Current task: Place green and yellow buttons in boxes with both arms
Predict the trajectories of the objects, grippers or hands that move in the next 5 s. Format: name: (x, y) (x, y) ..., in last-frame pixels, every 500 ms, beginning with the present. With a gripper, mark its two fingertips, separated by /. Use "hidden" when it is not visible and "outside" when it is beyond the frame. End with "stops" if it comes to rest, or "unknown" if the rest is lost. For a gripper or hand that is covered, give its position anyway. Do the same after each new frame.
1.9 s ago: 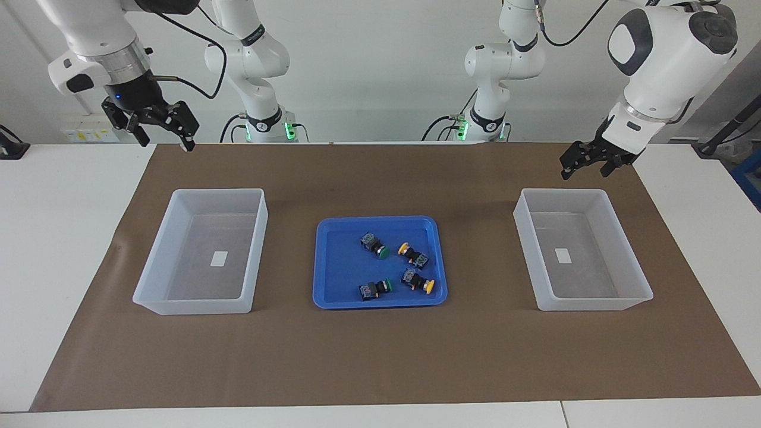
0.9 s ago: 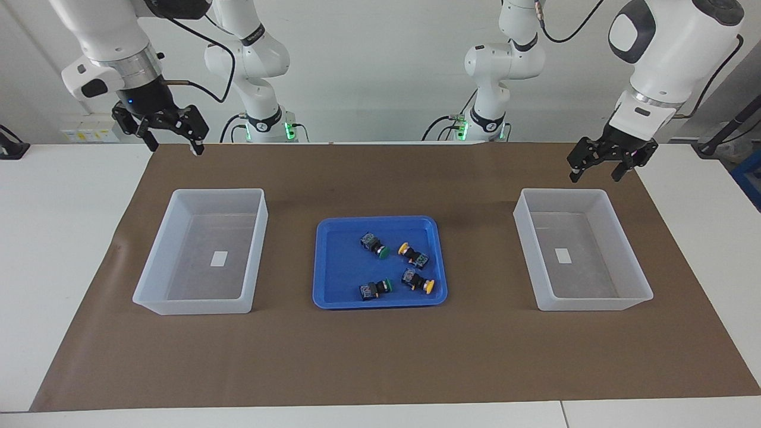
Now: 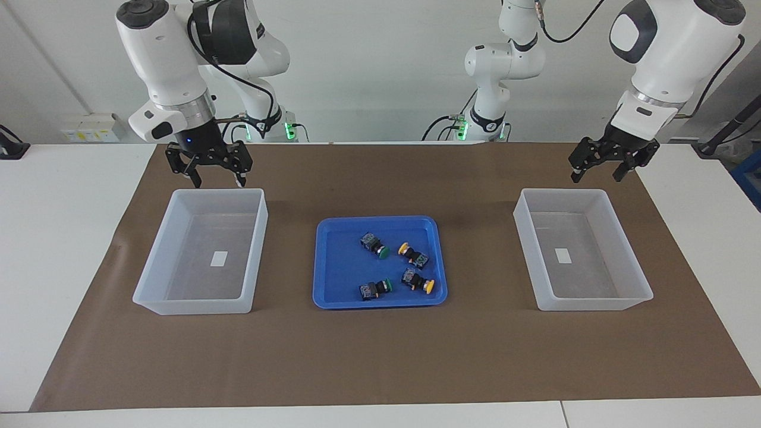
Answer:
green push button: (375, 245) (375, 245) (375, 245) (375, 245) (375, 245) (375, 245) (373, 247) (371, 244) (341, 235) (264, 236) (203, 243)
robot's left gripper: (577, 180)/(616, 178) (576, 179)/(615, 178) (566, 183)/(605, 181) (528, 188)/(565, 185) (528, 191)/(565, 187) (529, 191)/(565, 187) (527, 192)/(564, 188) (527, 192)/(564, 188) (525, 193)/(562, 189) (490, 192)/(526, 188) (440, 217)/(475, 216)
robot's right gripper: (201, 185)/(242, 184) (235, 204)/(276, 197) (282, 222)/(318, 209) (341, 244)/(371, 228) (354, 253)/(377, 232) (364, 262)/(384, 241) (370, 264)/(383, 250) (372, 261)/(380, 252) (355, 242)/(366, 234) (256, 246)/(271, 240) (188, 252)/(204, 247)

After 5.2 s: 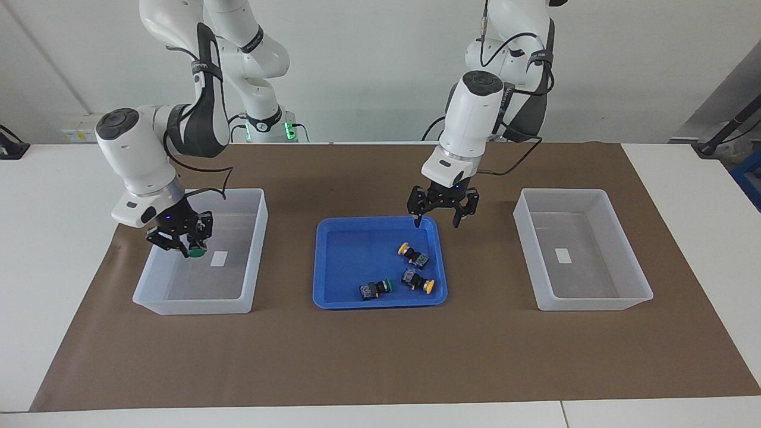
green push button: (193, 245) (202, 248) (209, 251) (216, 254) stops
robot's left gripper: (419, 226)/(454, 226) (407, 248)/(439, 245) (396, 248)/(427, 243) (404, 255)/(433, 246) (405, 260)/(430, 246) (401, 260)/(425, 245) (408, 265)/(429, 249) (404, 264)/(423, 250) (404, 262)/(414, 255) stops
robot's right gripper: (188, 255)/(204, 250) (203, 261)/(217, 257) (205, 260)/(221, 255) (198, 260)/(227, 251) (189, 254)/(225, 243) (193, 226)/(233, 216) (205, 211)/(245, 202) (236, 205)/(275, 199) (254, 210)/(293, 204) (254, 210)/(293, 205) (261, 212)/(299, 208)

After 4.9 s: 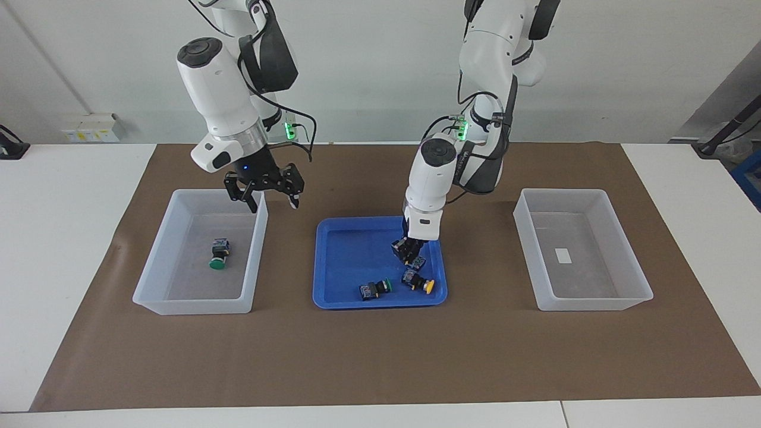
green push button: (376, 289) (376, 289) (376, 289) (376, 289) (376, 289) (375, 289) (374, 288) (373, 285) (364, 279) (310, 256) (225, 250)
yellow push button: (411, 258) (439, 262) (515, 263) (568, 265) (579, 262) (575, 256) (567, 252) (560, 254) (559, 262) stops
robot's left gripper: (404, 262)/(413, 256) (429, 265)/(439, 258) (504, 261)/(517, 255) (565, 263)/(580, 260) (570, 259)/(586, 259) (574, 255)/(590, 255) (559, 250)/(574, 250) (553, 252)/(567, 253) (551, 261)/(565, 262) (546, 260)/(576, 261) (563, 255)/(597, 255)
robot's right gripper: (257, 210)/(295, 206) (292, 229)/(328, 228) (322, 249)/(357, 252) (348, 272)/(383, 277) (353, 282)/(387, 286) (353, 286)/(387, 291) (355, 288)/(383, 292) (360, 289)/(380, 292) (354, 282)/(375, 285) (292, 260)/(315, 261) (210, 256)/(235, 253)

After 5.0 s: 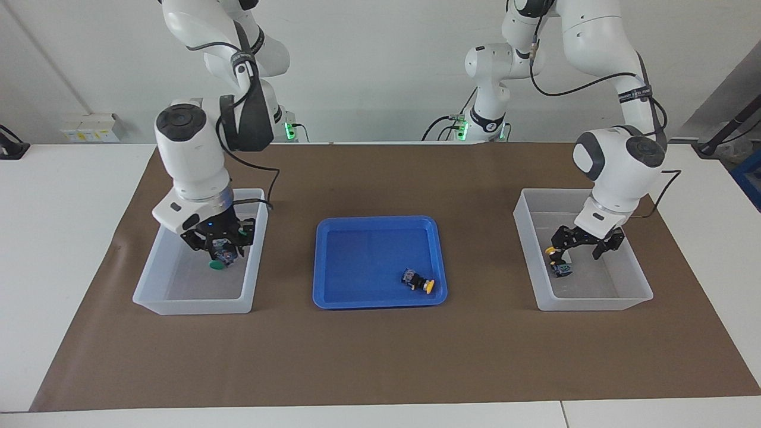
green push button: (228, 251) (196, 246) (203, 243) stops
robot's left gripper: (560, 256)/(595, 257) (589, 239)/(627, 238) (581, 224)/(620, 221) (587, 203)/(628, 200) (512, 214)/(553, 214) (459, 252)/(491, 244) (421, 262)/(443, 244) (405, 270)/(423, 249) (403, 275)/(420, 254) (402, 280)/(419, 260) (402, 282)/(418, 262)
robot's right gripper: (215, 256)/(240, 254) (184, 254)/(206, 249) (192, 250)/(212, 245) (189, 246)/(223, 239) (185, 234)/(221, 227) (177, 203)/(217, 200) (150, 162)/(192, 163) (142, 137)/(183, 140) (145, 138)/(187, 141) stops

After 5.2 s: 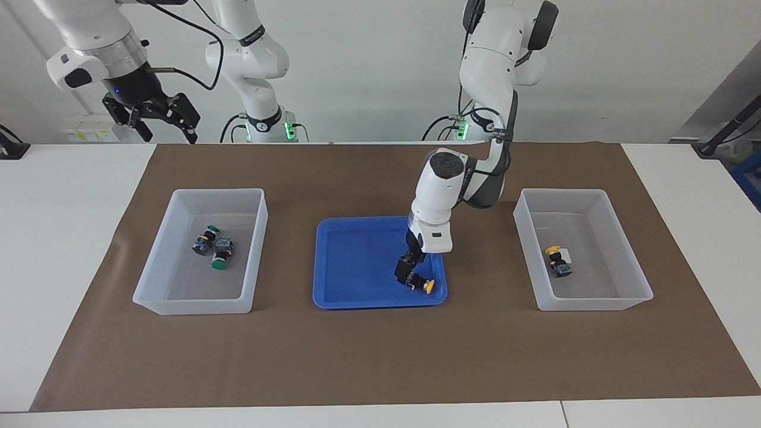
yellow push button: (419, 282) (419, 282) (421, 283) (422, 284) (422, 281) (442, 277) (544, 269) (611, 261) (608, 254) (587, 255) (580, 264)
robot's left gripper: (402, 282)/(418, 263) (400, 281)/(413, 265) (403, 279)/(410, 270) (404, 278)/(411, 270) (404, 275)/(411, 266) (423, 270)/(431, 260) (522, 253)/(533, 245) (608, 241)/(620, 237) (592, 241)/(604, 239) (574, 239)/(585, 237) (568, 252)/(579, 249)

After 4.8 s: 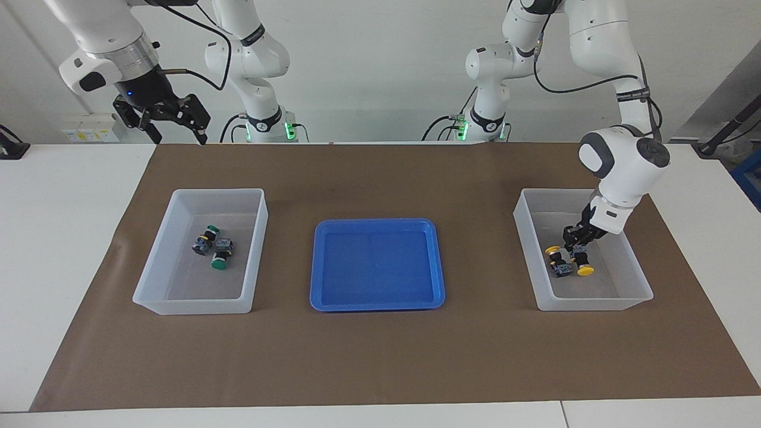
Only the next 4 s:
robot's left gripper: (570, 248)/(581, 246) (569, 252)/(580, 250) (584, 251)/(606, 246) (615, 212)/(642, 207) (568, 191)/(607, 186) (557, 197)/(593, 192) (571, 191)/(610, 186) stops

